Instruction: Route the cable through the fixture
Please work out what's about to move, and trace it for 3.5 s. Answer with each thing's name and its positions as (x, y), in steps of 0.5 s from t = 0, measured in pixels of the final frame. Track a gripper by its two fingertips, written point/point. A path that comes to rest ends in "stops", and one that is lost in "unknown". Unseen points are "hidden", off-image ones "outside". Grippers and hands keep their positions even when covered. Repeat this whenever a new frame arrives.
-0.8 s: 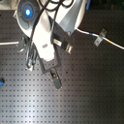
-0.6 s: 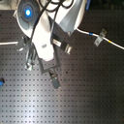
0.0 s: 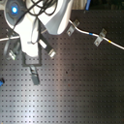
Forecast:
white cable with colored marks: (61, 21) (62, 19) (61, 22) (61, 21) (61, 23) (61, 24) (61, 26) (61, 27)
robot's right gripper: (36, 32)/(36, 30) (30, 30)/(30, 28) (31, 34)/(31, 32) (29, 33)/(29, 31) (26, 32)/(27, 31) (22, 30)/(23, 29) (23, 30)/(24, 29) (24, 30)/(25, 28)

